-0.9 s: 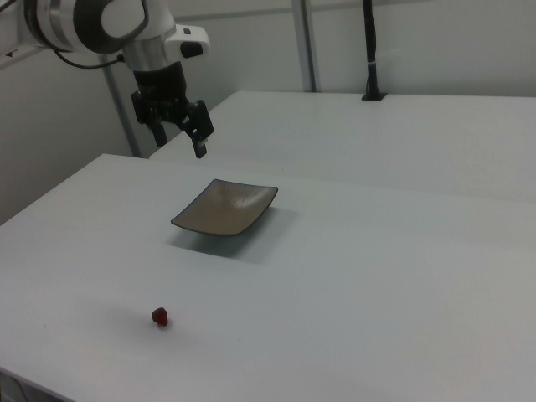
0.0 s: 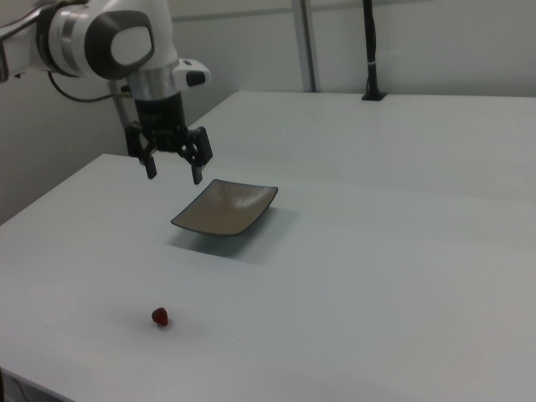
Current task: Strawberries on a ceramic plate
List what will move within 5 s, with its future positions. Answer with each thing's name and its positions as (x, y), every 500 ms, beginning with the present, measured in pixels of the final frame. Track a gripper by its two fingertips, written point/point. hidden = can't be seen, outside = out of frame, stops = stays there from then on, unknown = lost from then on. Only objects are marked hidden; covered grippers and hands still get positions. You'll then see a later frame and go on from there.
red strawberry: (160, 317) (160, 317) (160, 317) (160, 317) (160, 317) (160, 317) (161, 305) (162, 285) (164, 265) (177, 238) (198, 206)
gripper: (198, 182)/(156, 177) (179, 219)/(133, 219) (163, 263)/(116, 264) (169, 291)/(123, 293) (171, 304)/(128, 311) (174, 306)/(134, 315) (170, 312)/(142, 319) (164, 316)/(150, 319) (168, 283)/(154, 287) (181, 220)/(167, 223) (206, 195)/(192, 197)

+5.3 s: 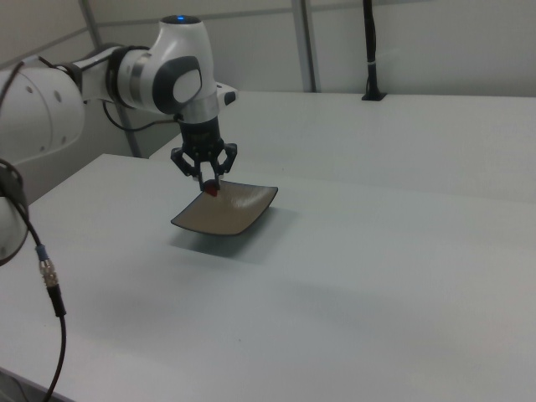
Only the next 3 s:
red strawberry: (211, 188) (216, 195) (222, 202) (227, 208) (230, 212) stops
gripper: (217, 188)/(204, 189) (226, 182)/(214, 184) (227, 197)/(216, 198) (233, 199)/(212, 201) (227, 171)/(193, 175) (212, 155)/(175, 153) (202, 159)/(167, 148)

